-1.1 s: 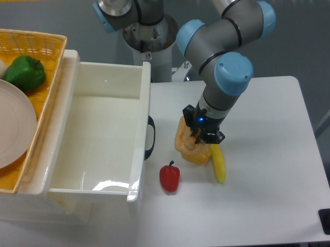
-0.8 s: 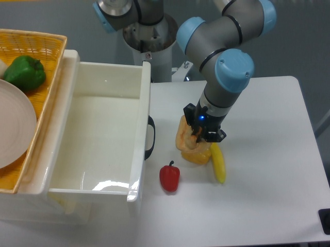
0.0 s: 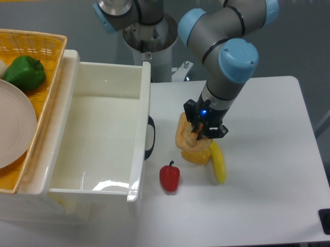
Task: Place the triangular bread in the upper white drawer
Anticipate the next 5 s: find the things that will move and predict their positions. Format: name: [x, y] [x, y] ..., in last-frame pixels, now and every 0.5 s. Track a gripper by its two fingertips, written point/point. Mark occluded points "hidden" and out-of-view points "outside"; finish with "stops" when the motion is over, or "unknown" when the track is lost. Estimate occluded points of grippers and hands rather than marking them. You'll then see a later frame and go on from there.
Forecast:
triangular bread: [190, 135] [188, 132] [182, 128] [175, 128] [191, 123] [178, 122] [146, 119] [124, 119] [113, 119] [106, 123] [104, 139]
gripper: [199, 138]/[193, 132] [199, 135]/[192, 130] [191, 129]/[184, 124] [185, 128]/[177, 124] [202, 123]/[193, 119] [189, 123]/[180, 119] [155, 121]/[146, 116] [132, 122]/[123, 117] [124, 121]/[116, 116] [115, 122]/[107, 117] [127, 127]/[99, 109]

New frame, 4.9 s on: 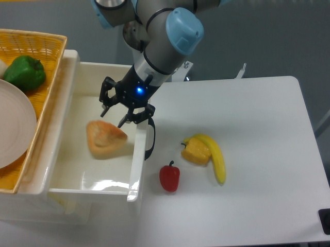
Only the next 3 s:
gripper: [124, 126]/[100, 112] [128, 127]/[99, 108] [129, 125]/[99, 106] [144, 119]/[113, 102] [181, 116]/[149, 103] [215, 114]/[183, 104] [226, 122]/[194, 113]

